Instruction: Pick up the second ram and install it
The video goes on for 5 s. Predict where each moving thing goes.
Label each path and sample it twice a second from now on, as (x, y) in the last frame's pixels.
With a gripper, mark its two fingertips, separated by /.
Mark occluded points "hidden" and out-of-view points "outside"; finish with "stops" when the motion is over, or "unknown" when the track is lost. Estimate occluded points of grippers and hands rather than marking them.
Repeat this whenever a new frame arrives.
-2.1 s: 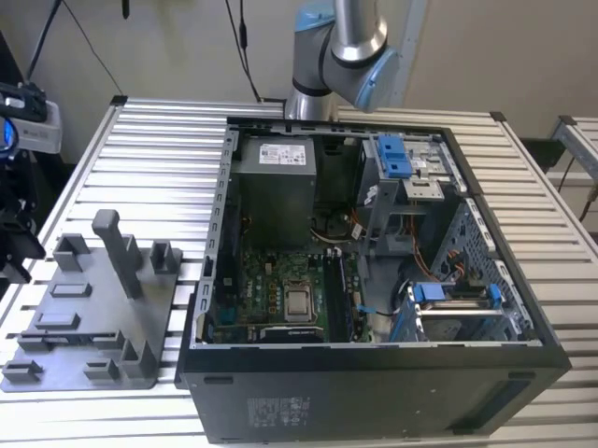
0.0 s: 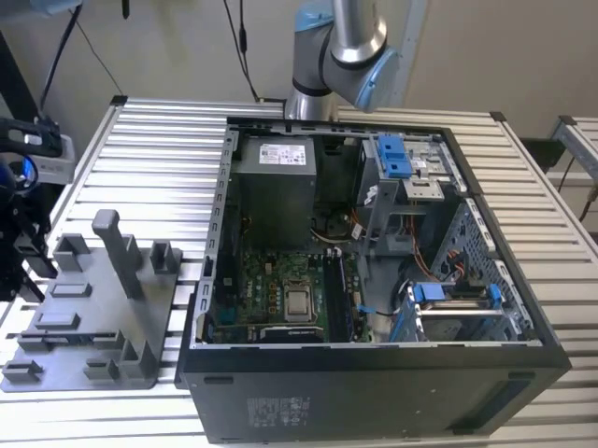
black robot gripper: (40, 300)/(53, 275) (43, 305)/(56, 280) (46, 310)/(59, 285) (50, 315)/(62, 289) (53, 318)/(65, 294) (54, 325)/(66, 300) (55, 332)/(67, 307) (56, 338)/(68, 313) (58, 342)/(70, 318) (61, 344)/(72, 320) (63, 345)/(74, 322)

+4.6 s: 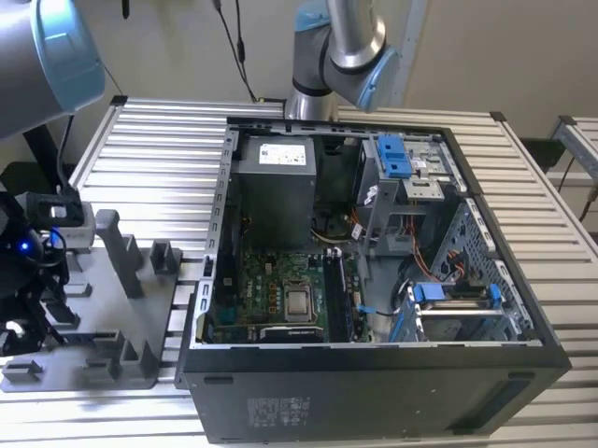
black robot gripper: (62, 344)/(73, 321) (63, 346)/(74, 322) (65, 347)/(76, 323) (67, 348)/(77, 324) (68, 349)/(78, 325) (69, 350)/(79, 325) (70, 350)/(80, 326) (71, 350)/(80, 328) (72, 344)/(77, 333) (72, 339)/(75, 334) (69, 335)/(72, 330)

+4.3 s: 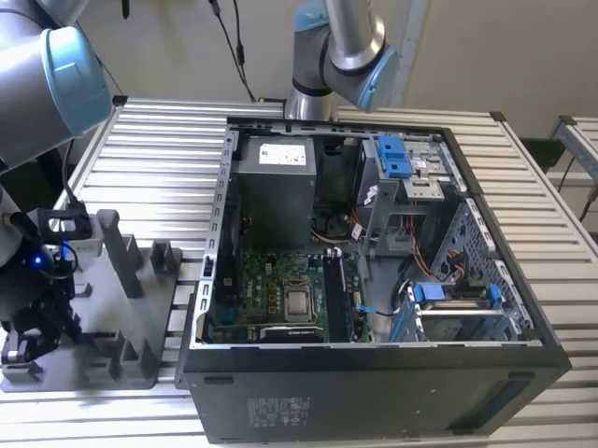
RAM stick: (71, 339) (69, 335) (66, 330) (64, 326) (61, 322) (57, 314) (51, 306) (45, 298) (40, 292) (36, 287) (31, 281)
black robot gripper: (73, 341)/(76, 336) (70, 336)/(73, 332) (68, 332)/(70, 328) (65, 328)/(68, 323) (62, 324)/(65, 319) (57, 317)/(60, 312) (51, 309)/(54, 305) (45, 302)/(49, 297) (40, 296)/(44, 291) (36, 291)/(39, 286) (31, 286)/(35, 280)

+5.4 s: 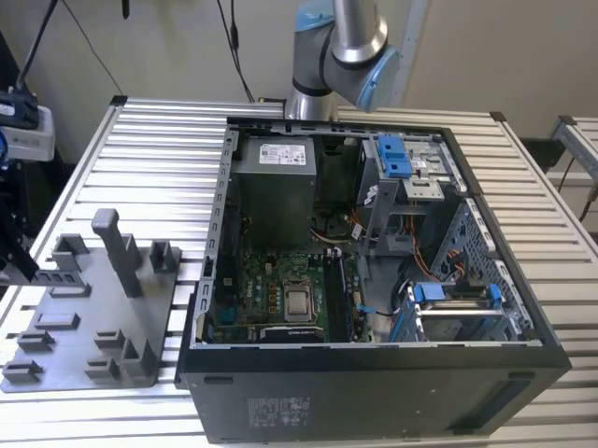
RAM stick: (27, 277) (20, 268) (14, 259) (8, 250) (6, 239) (4, 229) (1, 218) (0, 207) (0, 197) (0, 187) (0, 178)
black robot gripper: (27, 282)/(31, 276) (20, 273)/(24, 267) (14, 263)/(17, 258) (8, 256)/(12, 250) outside outside outside outside outside outside outside

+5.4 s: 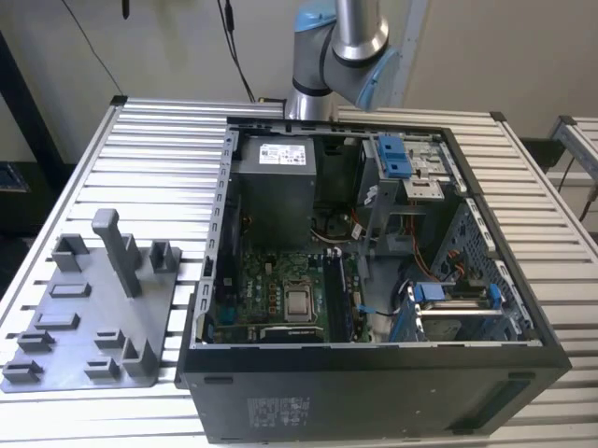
RAM stick: (0, 174) (0, 173) (2, 173) (7, 173) (31, 173) (54, 174) (79, 174) (95, 174) (119, 174) (143, 175) (166, 175)
black robot gripper: outside outside outside (4, 175)/(10, 170) (28, 175)/(34, 170) (52, 175)/(58, 171) (76, 175)/(81, 171) (93, 176)/(98, 171) (117, 176)/(121, 172) (141, 177)/(145, 173) (164, 178)/(168, 173)

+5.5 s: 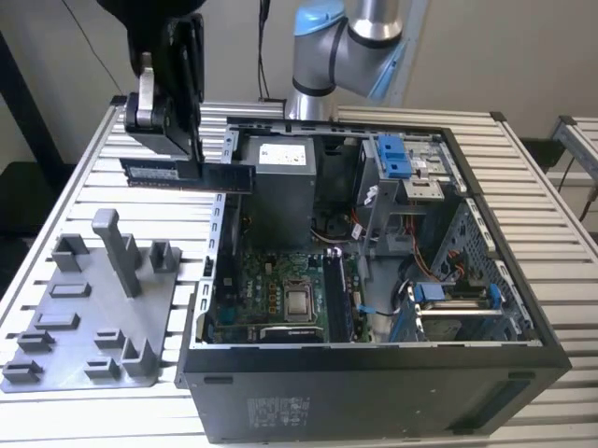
RAM stick: (189, 175) (212, 175) (235, 176) (256, 176) (278, 176) (300, 177) (322, 177) (343, 178) (366, 178) (369, 173) (368, 166)
black robot gripper: (188, 178)/(191, 174) (212, 178)/(214, 174) (235, 178)/(237, 174) (258, 179)/(260, 174) (281, 179)/(282, 175) (305, 180)/(305, 175) (327, 180)/(327, 175) (350, 180)/(349, 175) (372, 180)/(370, 175) (376, 175)/(374, 169) (374, 168)/(373, 163)

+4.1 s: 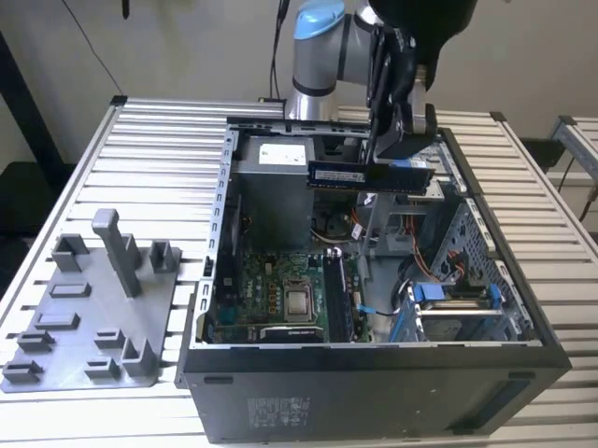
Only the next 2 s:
RAM stick: (370, 178) (369, 172) (368, 165) (366, 158) (365, 153)
black robot gripper: (377, 180)/(375, 175) (375, 173)/(373, 168) (374, 166)/(372, 161) (373, 160)/(371, 155) (372, 154)/(370, 149)

